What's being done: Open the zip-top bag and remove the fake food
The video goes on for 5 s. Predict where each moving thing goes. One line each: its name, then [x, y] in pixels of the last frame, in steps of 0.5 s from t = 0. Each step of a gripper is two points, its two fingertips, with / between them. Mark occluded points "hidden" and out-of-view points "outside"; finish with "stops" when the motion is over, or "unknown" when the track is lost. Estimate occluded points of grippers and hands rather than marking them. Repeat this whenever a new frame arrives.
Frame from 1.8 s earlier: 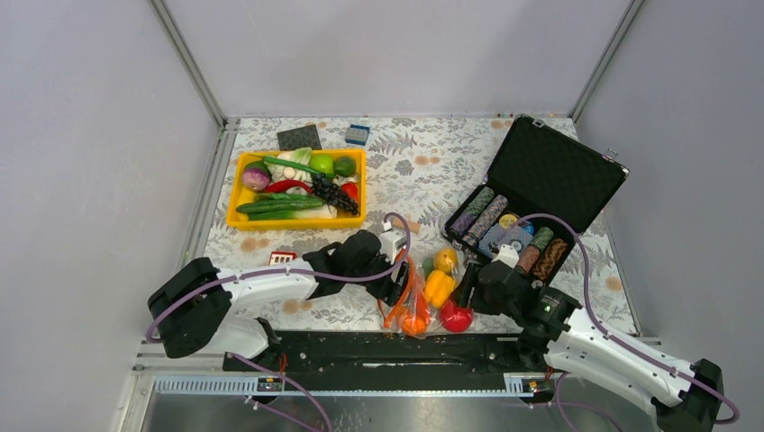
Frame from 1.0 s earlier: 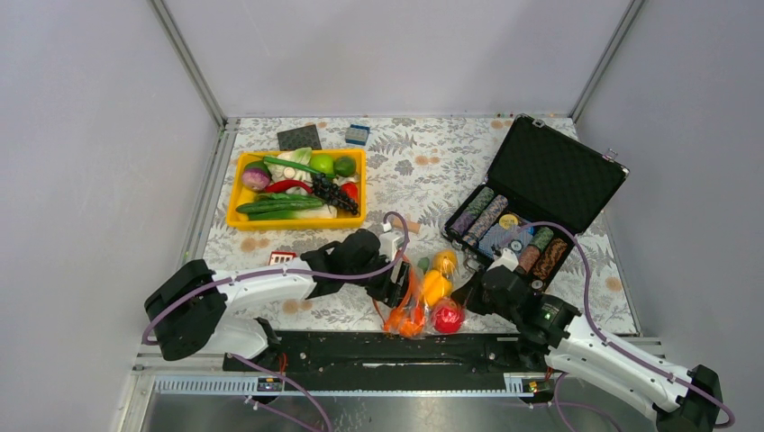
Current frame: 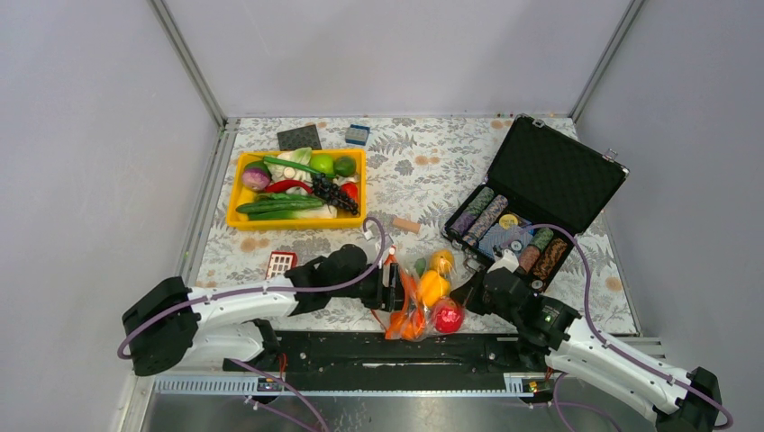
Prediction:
toy carrot: [402, 303] [406, 304] [409, 305] [404, 302] [398, 299] [394, 302] [389, 306] [387, 301] stops
small orange toy pumpkin: [412, 323] [416, 327] [418, 330] [409, 323] [400, 317] [406, 312] stops
robot's left gripper: [399, 303]/[415, 307] [400, 307]/[417, 306] [411, 311]/[427, 307] [413, 306]/[422, 304] [397, 298]/[405, 297] [392, 301]/[401, 301] [378, 293]/[388, 296] [367, 291]/[377, 294] [384, 302]/[392, 306] [380, 291]/[392, 297] [374, 299]/[391, 309]
robot's right gripper: [452, 293]/[452, 293] [452, 293]/[452, 293] [450, 292]/[450, 292] [453, 293]/[453, 293] [459, 292]/[459, 292] [465, 292]/[465, 292] stops

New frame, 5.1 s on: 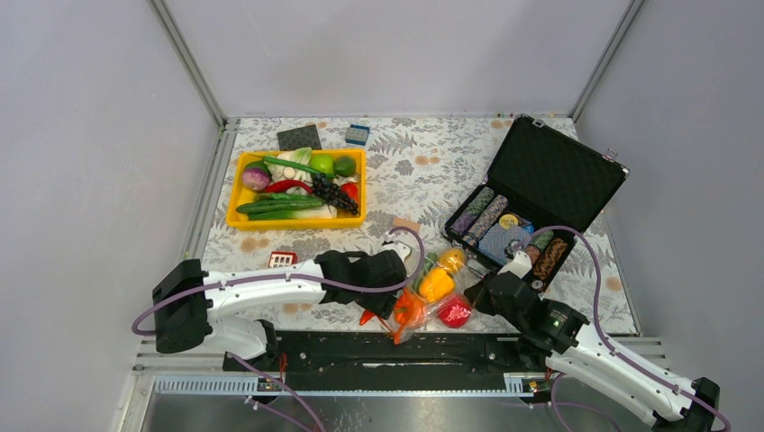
toy carrot: [383, 298] [379, 297] [363, 290] [340, 282] [324, 261] [314, 193] [300, 189] [286, 180] [274, 179] [273, 184] [272, 189]
robot's left gripper: [373, 299]/[390, 309] [372, 302]/[380, 306] [360, 283]/[367, 287] [330, 286]/[338, 289] [312, 265]/[320, 268] [307, 194]/[316, 194] [298, 197]/[305, 193] [284, 181]/[286, 174] [287, 181]/[285, 173] [280, 183]/[278, 176] [276, 187]/[274, 179]

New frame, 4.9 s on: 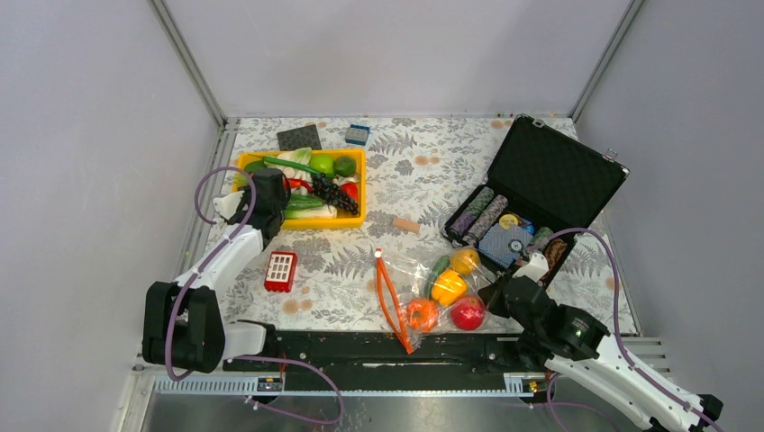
clear zip-top bag with orange zipper: [431, 295] [431, 295] [431, 295] [429, 294] [425, 291] [421, 290] [418, 289] stops
small orange toy pumpkin: [421, 315] [421, 315] [422, 315] [421, 314] [417, 312] [413, 311] [409, 310] stops
yellow toy bell pepper: [449, 288] [449, 288] [449, 288] [447, 286] [443, 281] [440, 279] [437, 279] stops
round red toy fruit: [468, 313] [468, 313] [468, 313] [466, 310] [462, 305] [459, 303] [455, 304] stops
golden oval toy fruit: [464, 260] [464, 260] [464, 260] [462, 258] [456, 254] [453, 253] [450, 253] stops
green toy chili pepper: [434, 277] [434, 277] [434, 277] [433, 276] [428, 275] [426, 275] [423, 276] stops
robot's left gripper: [276, 187]/[274, 179] [275, 198]/[272, 189] [275, 205]/[269, 182] [285, 176]/[289, 149] [306, 234]/[319, 217] [323, 284]/[330, 274] [355, 301]/[361, 296] [363, 295]/[367, 291] [370, 295]/[374, 292] [375, 297]/[380, 293] [384, 302]/[389, 298]
robot's right gripper: [480, 291]/[480, 291] [480, 291]/[480, 291] [480, 291]/[480, 291] [481, 288]/[481, 288] [472, 280]/[472, 280] [469, 279]/[469, 279] [465, 279]/[465, 279] stops

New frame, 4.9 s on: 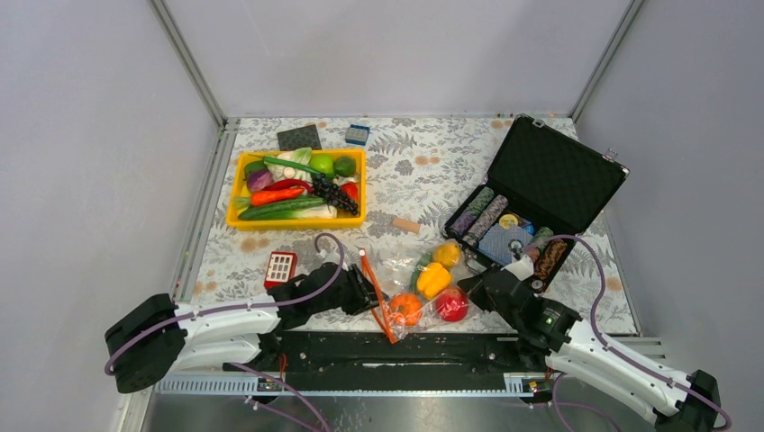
clear zip-top bag with orange zipper: [414, 289] [415, 289] [419, 291] [420, 293] [422, 296] [424, 297] [428, 296] stops
small orange toy pumpkin: [405, 310] [409, 311] [413, 314] [413, 317] [412, 319] [402, 314] [376, 293] [348, 268] [312, 221] [285, 186] [289, 167]
green toy chili pepper: [419, 274] [418, 274] [413, 276] [411, 276] [409, 277] [411, 279] [418, 286] [424, 292] stops
robot's left gripper: [383, 301]/[388, 297] [389, 308]/[396, 303] [392, 317]/[406, 310] [397, 320]/[412, 314] [401, 325]/[415, 319] [401, 323]/[413, 318] [380, 305]/[394, 301] [332, 274]/[349, 267] [288, 219]/[305, 207] [274, 196]/[290, 183] [272, 183]/[287, 170]
robot's right gripper: [460, 282]/[460, 282] [459, 282]/[459, 282] [455, 284]/[455, 284] [453, 288]/[453, 288] [451, 289]/[451, 289] [452, 288]/[452, 288] [472, 284]/[472, 284] stops

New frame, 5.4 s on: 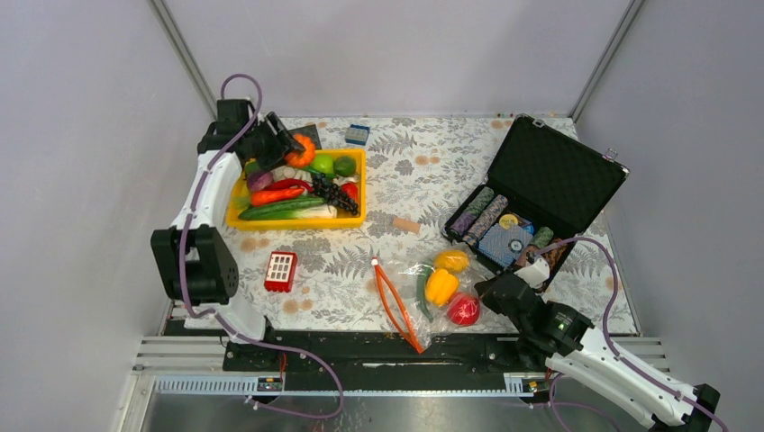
small orange toy pumpkin: [298, 150] [319, 145] [320, 158] [324, 161] stops
robot's left gripper: [288, 161]/[303, 149] [308, 155]/[324, 146] [310, 165]/[327, 158] [312, 166]/[329, 160] [314, 167]/[331, 162] [312, 169]/[331, 163] [306, 175]/[330, 167] [299, 155]/[325, 146] [315, 126]/[334, 118] [327, 139]/[343, 135] [321, 137]/[338, 135]

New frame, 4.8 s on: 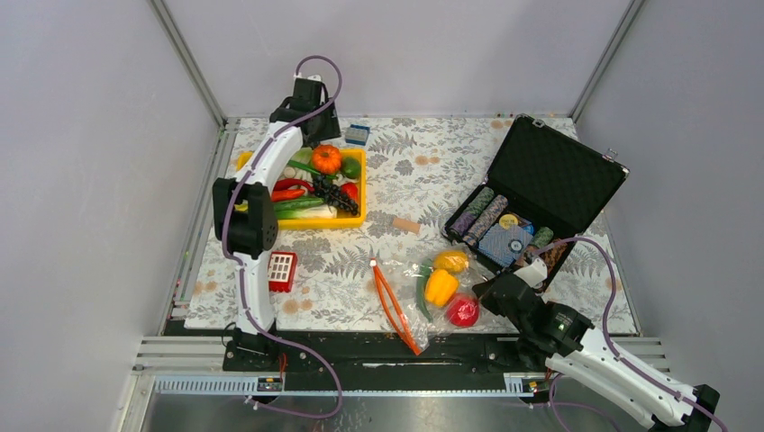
round red toy fruit: [462, 311] [462, 311] [462, 311] [462, 311] [462, 311] [462, 311] [462, 311] [462, 311] [462, 311] [460, 305] [457, 295]
golden oval toy fruit: [451, 261] [451, 261] [451, 261] [451, 261] [451, 261] [451, 261] [451, 261] [451, 261] [451, 261] [447, 257] [439, 251]
robot's left gripper: [321, 137]/[337, 134] [322, 145]/[337, 145] [321, 149]/[335, 149] [317, 157]/[332, 157] [316, 156]/[332, 157] [318, 160]/[337, 160] [300, 139]/[334, 134] [269, 158]/[297, 140] [265, 169]/[289, 149] [265, 173]/[281, 151] [311, 220]/[331, 210]
robot's right gripper: [475, 287]/[475, 287] [475, 287]/[475, 287] [474, 288]/[474, 288] [474, 289]/[474, 289] [474, 289]/[474, 289] [473, 289]/[473, 289] [473, 289]/[473, 289] [473, 289]/[473, 289] [473, 289]/[473, 289] [474, 284]/[474, 284] [460, 256]/[460, 256]

